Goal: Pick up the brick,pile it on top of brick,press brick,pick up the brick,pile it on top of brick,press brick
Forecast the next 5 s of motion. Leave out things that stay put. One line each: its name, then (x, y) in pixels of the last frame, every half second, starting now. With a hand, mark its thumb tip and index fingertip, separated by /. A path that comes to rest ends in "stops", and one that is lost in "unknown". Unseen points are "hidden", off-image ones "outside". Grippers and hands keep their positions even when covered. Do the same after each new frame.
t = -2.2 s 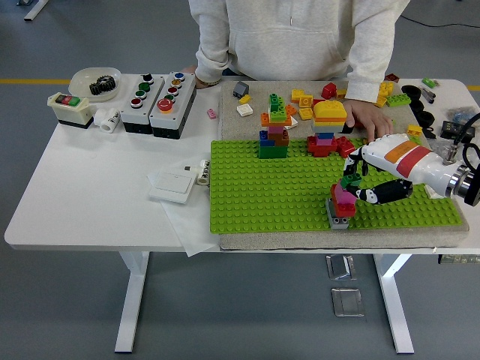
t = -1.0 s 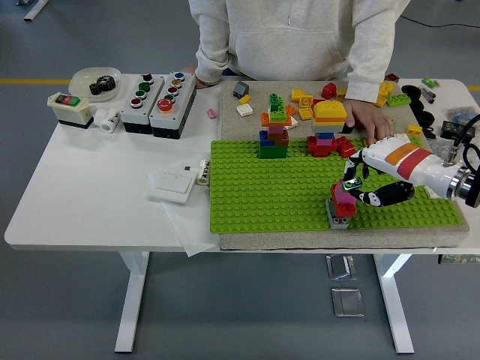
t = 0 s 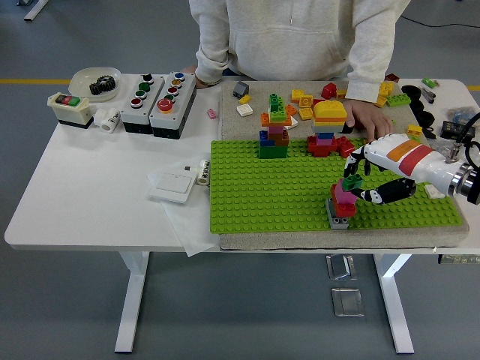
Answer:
white five-fingered robot hand: (351, 191)/(346, 176) (353, 192)/(345, 173) (356, 193)/(346, 171) (361, 191)/(352, 169) (364, 188)/(357, 162) (359, 194)/(357, 160) (351, 208)/(351, 174) (350, 212)/(349, 179) (350, 213)/(349, 179) stops

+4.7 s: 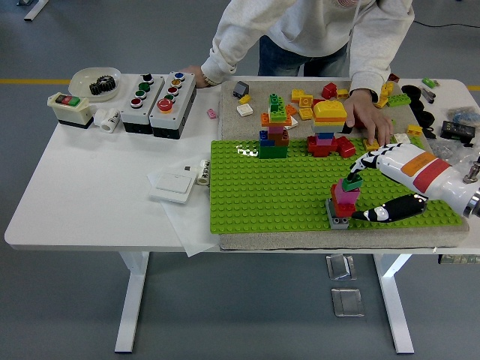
white five-fingered robot hand: (352, 215)/(349, 180) (353, 216)/(348, 179) (353, 216)/(347, 180) (353, 216)/(347, 180) (353, 215)/(347, 180) (353, 214)/(348, 180) (354, 211)/(348, 176) (354, 207)/(349, 174) (355, 205)/(353, 173) (355, 208)/(352, 174) (356, 211)/(352, 175)

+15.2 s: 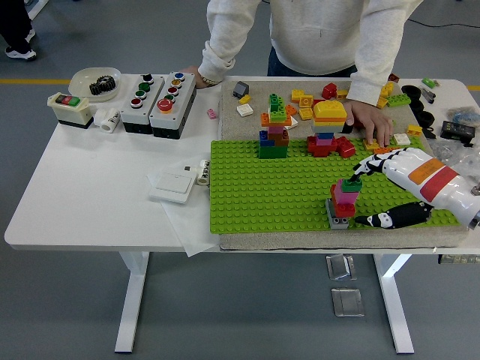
white five-fingered robot hand: (355, 220)/(351, 180) (353, 218)/(349, 176) (354, 220)/(348, 180) (355, 222)/(347, 178) (356, 222)/(348, 178) (357, 218)/(352, 175) (359, 218)/(354, 175) (360, 222)/(353, 180) (359, 224)/(353, 181) (359, 220)/(353, 177) (365, 194)/(364, 149)
human hand on the right: (349, 123)/(369, 144) (349, 123)/(369, 144) (349, 123)/(369, 144) (349, 123)/(369, 144) (349, 124)/(369, 144) (349, 123)/(369, 144) (349, 123)/(369, 144) (349, 123)/(369, 144) (349, 123)/(369, 144) (349, 124)/(369, 144) (347, 99)/(362, 112)

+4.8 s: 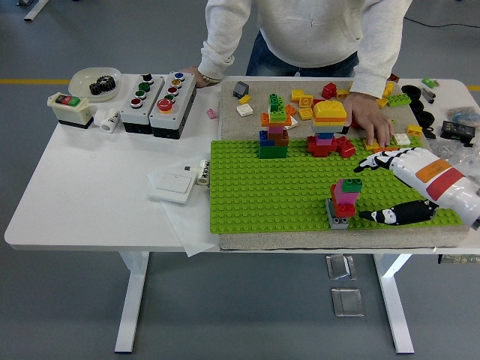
white five-fingered robot hand: (359, 214)/(355, 171) (373, 164)/(377, 116) (418, 114)/(418, 87) (454, 74)/(450, 64) outside outside outside outside outside outside (472, 97)/(473, 84)
human hand on the left: (200, 85)/(182, 83) (195, 75)/(179, 78) outside outside outside outside outside outside outside outside outside
human hand on the right: (347, 124)/(370, 144) (347, 61)/(351, 65) outside outside outside outside outside outside outside outside outside

